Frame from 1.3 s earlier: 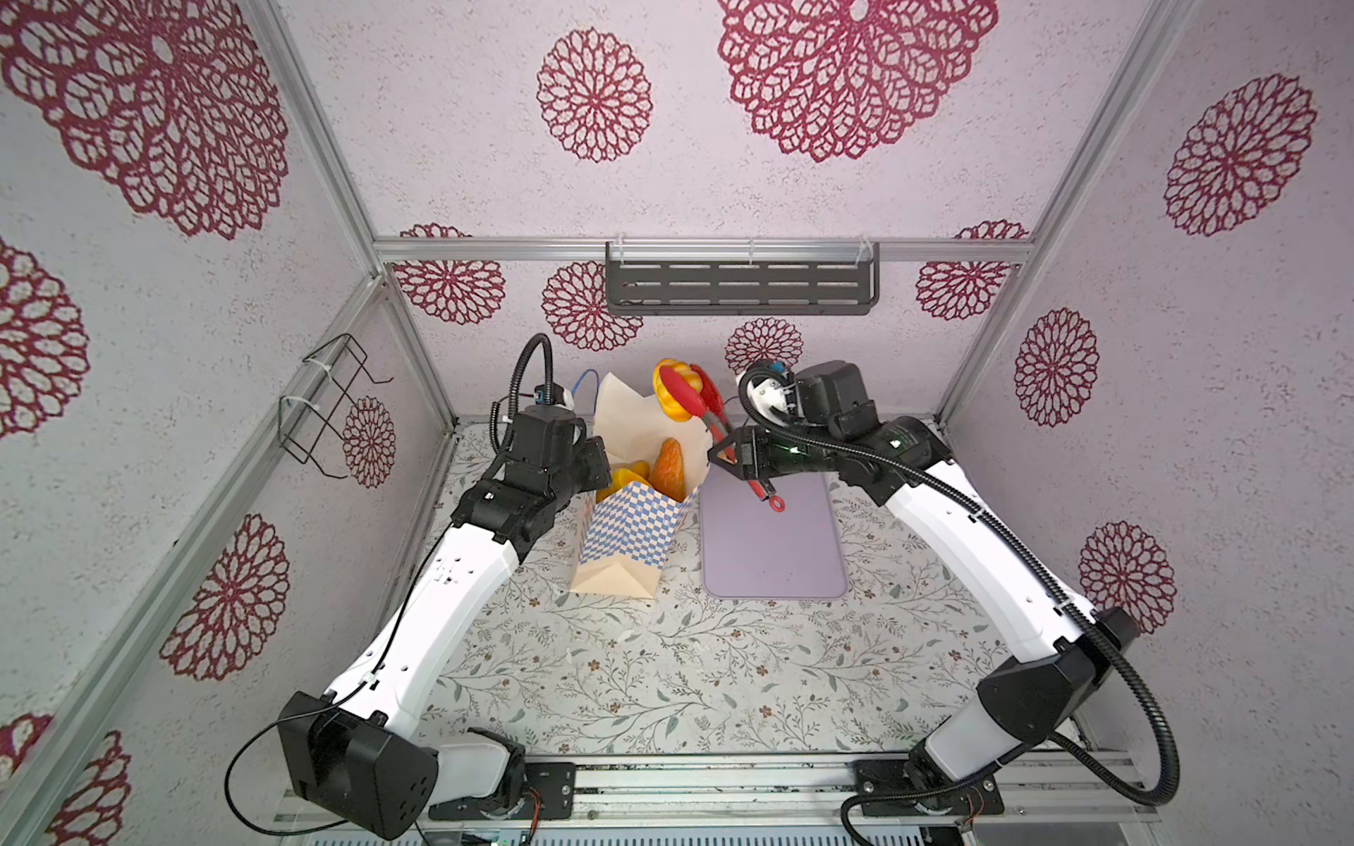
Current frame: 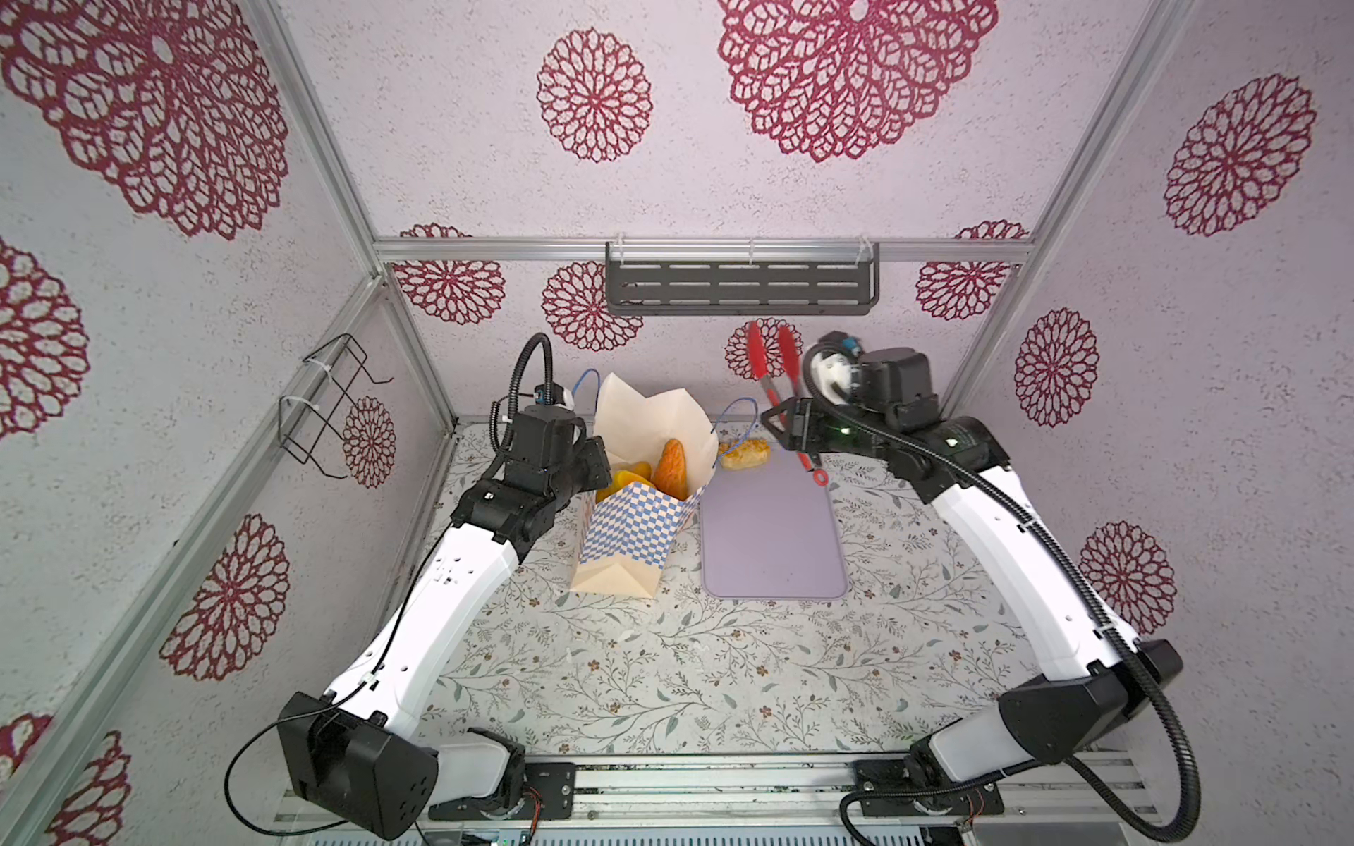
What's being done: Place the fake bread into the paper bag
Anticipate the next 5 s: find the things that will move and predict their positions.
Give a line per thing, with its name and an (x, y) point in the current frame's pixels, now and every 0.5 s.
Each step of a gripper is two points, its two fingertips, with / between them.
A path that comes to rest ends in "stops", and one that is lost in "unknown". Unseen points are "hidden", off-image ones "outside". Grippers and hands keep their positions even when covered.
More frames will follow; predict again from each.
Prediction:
long yellow bread roll: (743, 453) (743, 453) (743, 453) (742, 453) (740, 453) (738, 455) (738, 467) (751, 459) (781, 385) (675, 370) (656, 434)
red tongs: (789, 398) (806, 455) (789, 461) (783, 462) (775, 460) (768, 467) (770, 484) (789, 474) (823, 415) (734, 400) (709, 450)
robot's right gripper: (760, 419)/(787, 420) (787, 466)/(808, 476) (773, 471)/(793, 483) (765, 471)/(784, 483) (755, 467)/(774, 480) (748, 473)/(763, 482) (759, 496)/(769, 503) (778, 486)/(787, 491) (808, 429)/(819, 434) (724, 419)/(737, 419) (695, 471)/(715, 468)

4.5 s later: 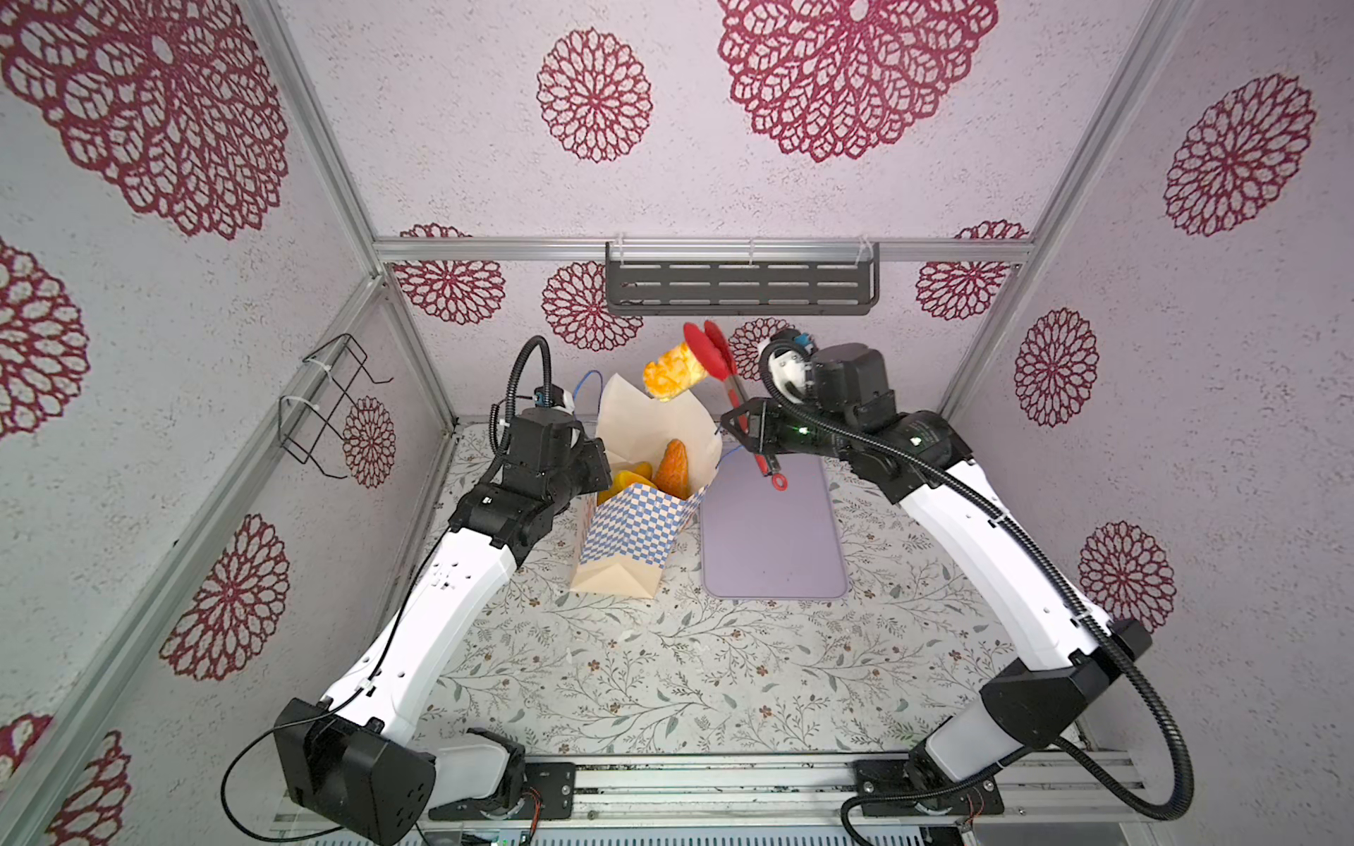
long yellow bread roll: (675, 370) (656, 434) (651, 451) (644, 464) (633, 457) stops
red tongs: (734, 400) (709, 450) (702, 436) (723, 424) (843, 444) (895, 538) (885, 555) (882, 567) stops
robot's left gripper: (596, 452)/(597, 452) (596, 452)/(597, 452) (591, 455)/(592, 455) (560, 458)/(606, 447) (520, 470)/(580, 456) (461, 495)/(514, 464) (466, 521)/(503, 482) (464, 519)/(501, 480) (426, 466)/(475, 436) (433, 538)/(483, 512) (456, 533)/(506, 514)
robot's right gripper: (724, 419)/(737, 419) (695, 471)/(715, 468) (682, 468)/(710, 464) (685, 438)/(709, 435) (840, 446)/(866, 453) (877, 550)/(904, 560) (871, 566)/(908, 579) (874, 550)/(923, 568) (913, 461)/(965, 482) (913, 526)/(969, 546) (904, 545)/(960, 563)

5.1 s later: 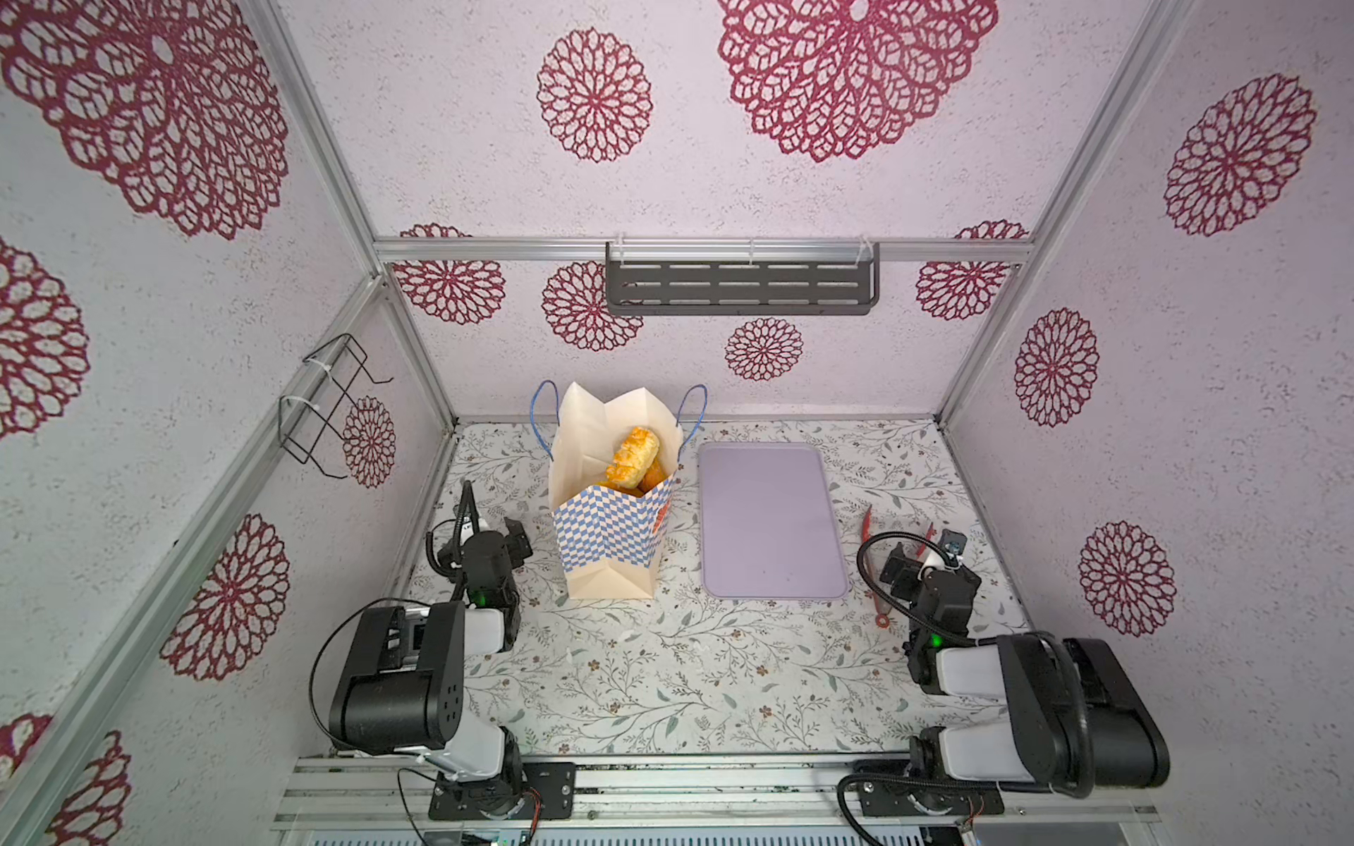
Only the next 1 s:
robot's right gripper: (898, 547)/(954, 564) (883, 528)/(938, 539) (881, 531)/(935, 542)

